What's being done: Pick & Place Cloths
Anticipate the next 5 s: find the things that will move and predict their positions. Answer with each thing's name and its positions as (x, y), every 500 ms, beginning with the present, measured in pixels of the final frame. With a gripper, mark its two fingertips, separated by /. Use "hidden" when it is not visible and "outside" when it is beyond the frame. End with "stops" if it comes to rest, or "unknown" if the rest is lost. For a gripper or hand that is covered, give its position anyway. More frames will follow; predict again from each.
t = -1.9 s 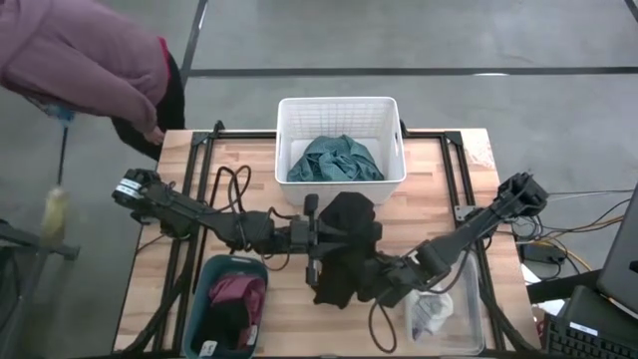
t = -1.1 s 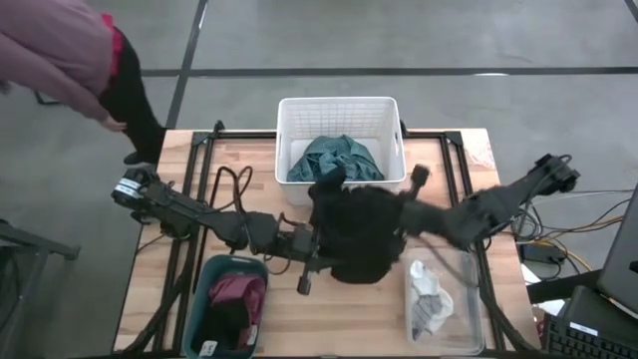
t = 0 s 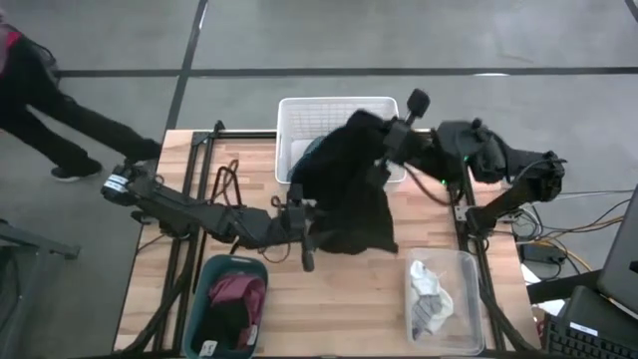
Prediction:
black cloth: (347, 187) (364, 143) (372, 113) (358, 137) (345, 162) (342, 164) (342, 162) (342, 159) (342, 156) stops
robot's left gripper: (334, 214)/(336, 227) (317, 201)/(320, 229) (322, 221)/(325, 245) (326, 229)/(330, 252) (328, 229)/(332, 252) (328, 233)/(331, 256) stops
robot's right gripper: (359, 122)/(359, 121) (378, 71)/(379, 71) (393, 10)/(393, 10) (350, 62)/(351, 61) (343, 143)/(344, 141) (346, 151)/(348, 138) (360, 183)/(358, 166) (360, 199)/(359, 187) (361, 187)/(361, 181) (353, 178)/(353, 177) (362, 122)/(362, 121)

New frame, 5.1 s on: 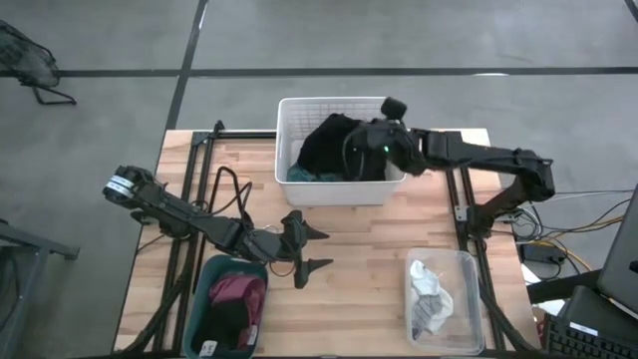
robot's left gripper: (327, 236)/(330, 258) (328, 235)/(332, 257) (329, 225)/(334, 244) (329, 233)/(329, 234) (295, 221)/(295, 221) (272, 221)/(272, 222) (260, 217)/(260, 218) (260, 218)/(260, 219) (246, 216)/(246, 217) stops
robot's right gripper: (361, 123)/(361, 123) (360, 150)/(363, 142) (365, 162)/(366, 159) (393, 201)/(393, 201) (406, 216)/(406, 216) (409, 226)/(409, 226) (414, 227)/(414, 227) (414, 233)/(414, 233) stops

